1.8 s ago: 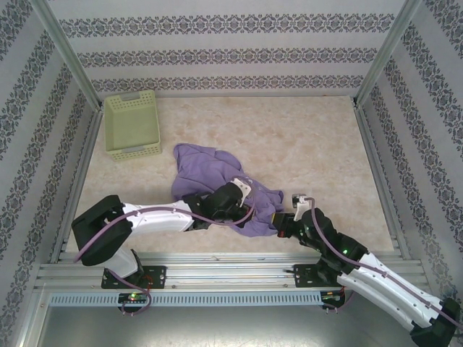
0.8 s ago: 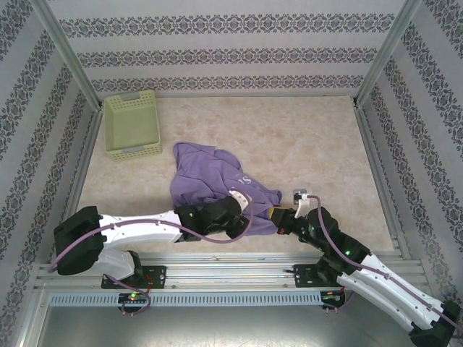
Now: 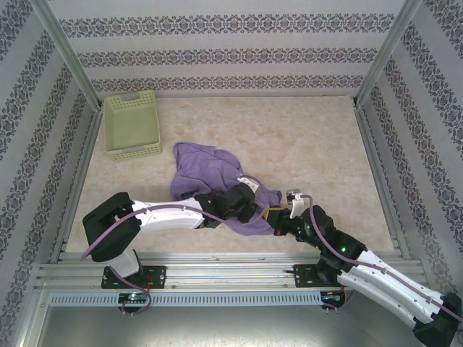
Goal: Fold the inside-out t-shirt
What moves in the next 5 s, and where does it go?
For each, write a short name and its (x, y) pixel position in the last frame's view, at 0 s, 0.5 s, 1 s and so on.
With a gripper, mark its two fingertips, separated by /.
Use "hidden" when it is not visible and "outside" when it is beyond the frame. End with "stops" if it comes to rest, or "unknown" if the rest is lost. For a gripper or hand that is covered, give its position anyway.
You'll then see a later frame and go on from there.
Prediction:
robot's left gripper: (248, 202)/(253, 205) (246, 199)/(246, 199) (248, 193)/(248, 194) (246, 193)/(246, 193) (247, 209)/(247, 209) (252, 223)/(252, 224) (257, 213)/(257, 213) (247, 225)/(248, 226) (248, 219)/(249, 219) (248, 216)/(248, 216) (241, 222)/(245, 225)
robot's right gripper: (265, 211)/(265, 211) (272, 210)/(278, 210) (258, 214)/(274, 210) (261, 210)/(262, 210) (270, 207)/(270, 207) (276, 196)/(276, 196) (270, 177)/(270, 177) (283, 206)/(292, 207) (270, 214)/(283, 215) (288, 216)/(294, 218) (286, 217)/(298, 220)

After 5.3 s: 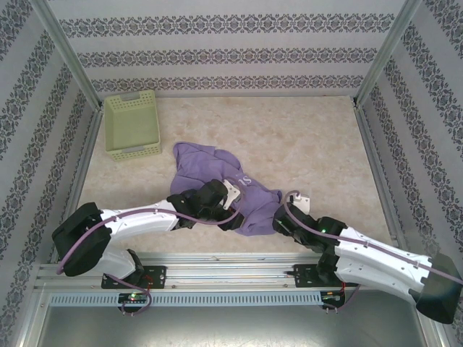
purple t-shirt: (222, 190) (222, 190) (217, 190) (210, 191) stops
robot's left gripper: (235, 213)/(242, 219) (226, 185)/(241, 190) (220, 189)/(222, 189) (211, 194)/(213, 194) (211, 194)/(213, 194) (204, 191)/(207, 191) stops
robot's right gripper: (278, 218)/(291, 221) (267, 218)/(282, 221) (279, 217)/(283, 218) (266, 200)/(276, 202) (255, 215)/(269, 215) (269, 219)/(273, 219) (265, 203)/(274, 203) (260, 203)/(264, 203) (280, 206)/(280, 206) (276, 204)/(285, 205) (237, 221)/(247, 220)

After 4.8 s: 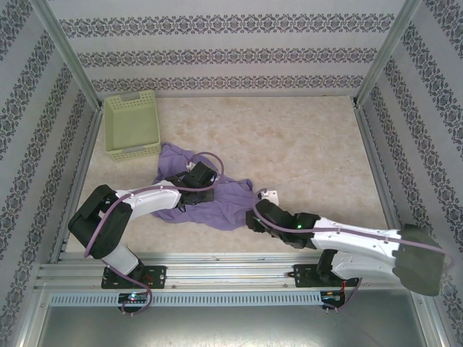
purple t-shirt: (207, 190) (207, 190) (207, 190) (207, 190) (207, 190) (207, 191) (211, 193) (218, 195) (225, 197) stops
robot's left gripper: (204, 192)/(206, 192) (204, 192)/(206, 192) (204, 192)/(206, 192) (203, 193)/(205, 192) (203, 192)/(205, 192) (204, 191)/(209, 191) (172, 179)/(190, 176) (202, 196)/(212, 196) (191, 176)/(209, 174) (180, 178)/(194, 176) (187, 177)/(187, 177)
robot's right gripper: (250, 215)/(260, 214) (228, 219)/(236, 218) (229, 220)/(231, 219) (231, 231)/(234, 230) (240, 220)/(249, 219) (252, 209)/(266, 210) (227, 207)/(251, 204) (253, 198)/(273, 199) (255, 182)/(278, 184) (230, 178)/(243, 177) (239, 163)/(245, 162)

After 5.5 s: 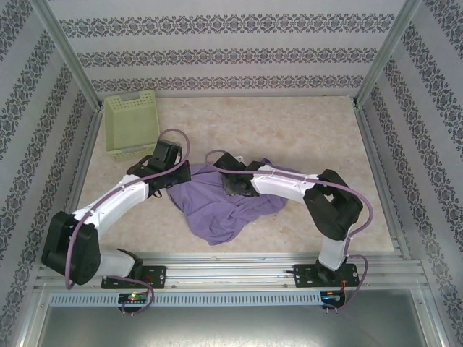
purple t-shirt: (226, 197) (217, 177) (216, 170) (226, 183) (236, 195) (240, 193) (234, 168) (230, 180) (226, 190) (224, 192) (223, 194)
robot's left gripper: (186, 172)/(186, 172) (180, 157)/(180, 157) (177, 149)/(177, 149) (197, 193)/(211, 195) (198, 178)/(216, 178) (200, 149)/(201, 148) (191, 148)/(191, 148) (185, 200)/(186, 200) (177, 191)/(178, 191) (173, 195)/(173, 195) (177, 190)/(192, 190)
robot's right gripper: (232, 186)/(239, 185) (243, 152)/(243, 152) (250, 151)/(250, 151) (283, 199)/(283, 199) (289, 213)/(289, 213) (283, 188)/(283, 188) (275, 204)/(279, 205) (261, 174)/(281, 179) (249, 170)/(249, 170) (260, 185)/(261, 185) (264, 198)/(274, 200)

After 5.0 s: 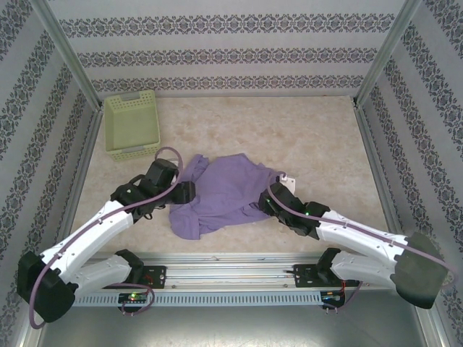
purple t-shirt: (223, 194) (223, 194) (222, 192) (221, 186) (221, 186) (217, 184) (215, 184) (216, 186) (216, 186) (212, 186) (209, 189)
robot's left gripper: (176, 190)/(191, 190) (197, 195)/(213, 197) (196, 193)/(213, 194) (193, 188)/(209, 187) (193, 188)/(209, 187) (187, 185)/(204, 184) (179, 182)/(195, 180) (206, 170)/(223, 171) (216, 172)/(231, 174) (207, 172)/(223, 173) (190, 179)/(206, 177)
robot's right gripper: (264, 198)/(274, 200) (246, 202)/(256, 202) (250, 204)/(250, 204) (247, 206)/(255, 205) (239, 196)/(245, 195) (245, 201)/(245, 201) (265, 225)/(265, 225) (260, 219)/(269, 219) (249, 204)/(259, 204) (258, 201)/(258, 201) (285, 217)/(285, 217)

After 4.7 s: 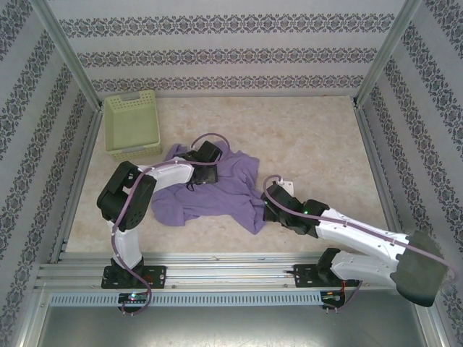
purple t-shirt: (210, 187) (209, 190) (224, 205) (224, 205) (231, 189) (243, 172) (245, 175) (247, 172) (245, 170) (243, 168) (241, 166)
robot's left gripper: (195, 177)/(210, 176) (189, 181)/(204, 179) (204, 182)/(222, 182) (202, 164)/(217, 164) (215, 145)/(215, 145) (222, 136)/(240, 139) (214, 197)/(231, 205) (201, 202)/(204, 202) (181, 182)/(198, 181) (198, 198)/(208, 198) (201, 191)/(202, 191)
robot's right gripper: (271, 206)/(271, 206) (293, 213)/(293, 213) (309, 203)/(309, 203) (305, 200)/(305, 200) (314, 177)/(314, 177) (312, 184)/(312, 184) (307, 189)/(307, 189) (319, 192)/(319, 192) (291, 194)/(291, 194) (296, 188)/(296, 188) (312, 182)/(312, 182)

